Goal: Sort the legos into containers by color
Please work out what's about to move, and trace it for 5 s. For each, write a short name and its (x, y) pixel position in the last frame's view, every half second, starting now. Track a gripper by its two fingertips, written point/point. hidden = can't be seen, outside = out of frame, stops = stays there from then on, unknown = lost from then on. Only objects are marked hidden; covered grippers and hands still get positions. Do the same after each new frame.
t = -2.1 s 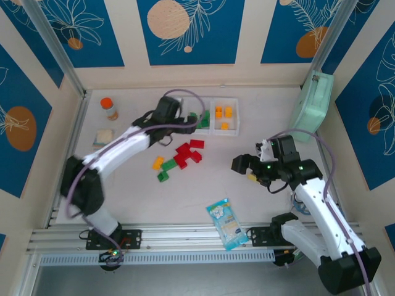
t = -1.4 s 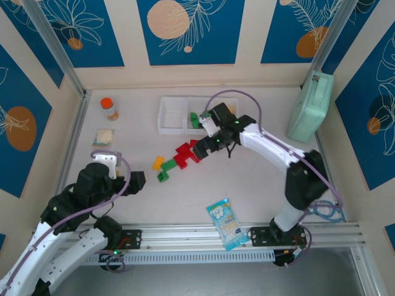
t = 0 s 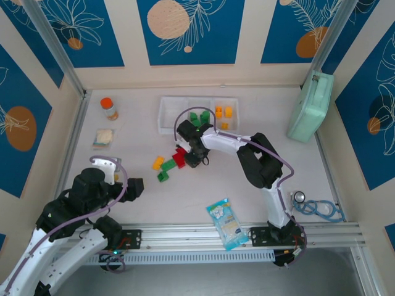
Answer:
robot's right gripper: (194, 163)/(199, 158) (187, 148)/(191, 144) (176, 118)/(182, 117) (166, 114)/(172, 114) (164, 115)/(173, 119) (160, 109)/(177, 115) (194, 158)/(206, 146) (198, 151)/(209, 140) (193, 150)/(203, 138) (195, 152)/(203, 142) (199, 154)/(206, 146)

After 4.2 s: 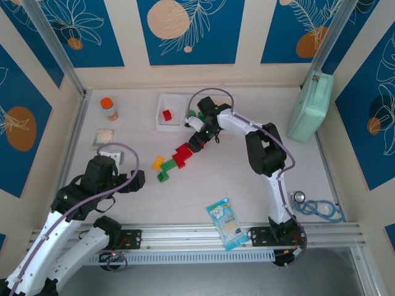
red lego brick: (167, 115) (167, 115) (167, 115) (167, 115) (167, 115) (167, 115) (167, 115) (169, 111) (170, 107) stops
red lego brick: (197, 144) (196, 145) (196, 145) (193, 146) (194, 145) (181, 121) (170, 105) (170, 113) (170, 120) stops
robot's right gripper: (193, 150)/(201, 138) (198, 153)/(206, 145) (199, 154)/(206, 145) (199, 154)/(203, 147) (200, 152)/(204, 148) (184, 132)/(189, 129) (168, 114)/(173, 114) (165, 112)/(173, 115) (163, 110)/(178, 115) (178, 134)/(193, 133) (186, 147)/(198, 145)

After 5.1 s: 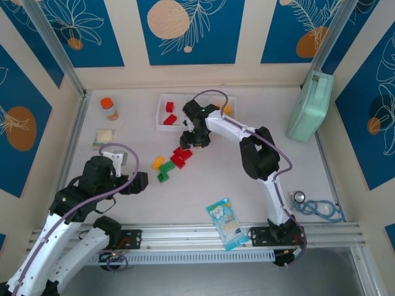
red lego brick: (186, 155) (187, 155) (190, 154) (193, 154) (196, 153) (200, 152) (200, 153) (191, 157) (190, 158) (190, 158) (179, 143)
robot's right gripper: (186, 149)/(197, 147) (193, 152)/(202, 150) (202, 150)/(216, 147) (178, 156)/(193, 152) (195, 157)/(207, 153) (196, 152)/(213, 147) (195, 160)/(206, 149) (201, 161)/(206, 146) (194, 165)/(195, 148) (190, 163)/(189, 149) (191, 161)/(191, 157)

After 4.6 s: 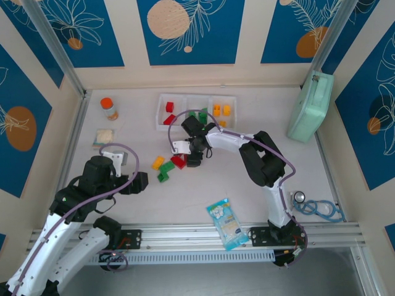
red lego brick: (189, 158) (177, 139) (164, 120) (160, 115) (163, 119) stops
robot's right gripper: (190, 163)/(189, 150) (193, 162)/(192, 157) (167, 126)/(170, 121) (167, 113)/(172, 112) (166, 108)/(178, 109) (165, 109)/(182, 110) (179, 139)/(197, 132) (182, 173)/(196, 160) (178, 171)/(187, 158) (180, 168)/(185, 161) (180, 156)/(183, 152)

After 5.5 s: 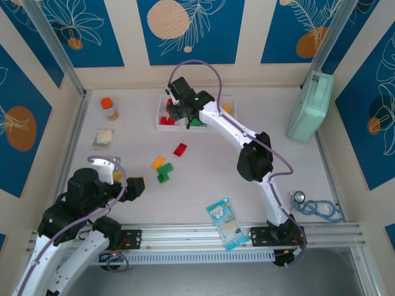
red lego brick: (180, 150) (180, 150) (180, 150) (180, 150) (180, 150) (180, 150) (180, 150) (180, 150) (180, 150) (180, 150) (177, 134)
robot's left gripper: (123, 174)/(143, 177) (124, 174)/(144, 178) (125, 174)/(145, 178) (125, 173)/(145, 177) (125, 174)/(147, 175) (152, 152)/(172, 154) (171, 143)/(189, 150) (176, 145)/(190, 153) (177, 148)/(187, 153) (176, 150)/(183, 153) (177, 148)/(182, 150)
robot's right gripper: (174, 112)/(179, 110) (168, 111)/(172, 109) (170, 106)/(178, 106) (163, 106)/(178, 106) (183, 111)/(203, 111) (224, 131)/(244, 135) (237, 142)/(258, 145) (241, 147)/(262, 149) (243, 152)/(264, 155) stops

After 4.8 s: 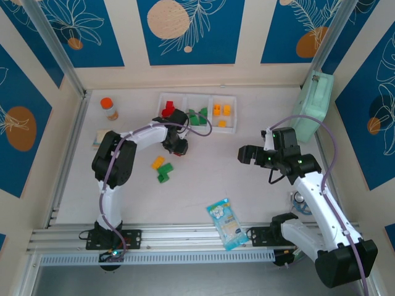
red lego brick: (180, 150) (173, 116) hidden (177, 109) stops
robot's left gripper: (178, 150)/(183, 152) (172, 131)/(178, 132) (168, 106)/(173, 105) (173, 101)/(180, 100) (160, 110)/(179, 108) (146, 165)/(167, 165) (144, 183)/(164, 181) (153, 184)/(167, 180) (156, 180)/(169, 176) (155, 178)/(169, 176) (160, 172)/(173, 172)
robot's right gripper: (242, 154)/(263, 157) (242, 154)/(263, 157) (240, 155)/(260, 158) (240, 157)/(260, 159) (242, 161)/(262, 163) (234, 163)/(253, 165) (219, 174)/(239, 172) stops

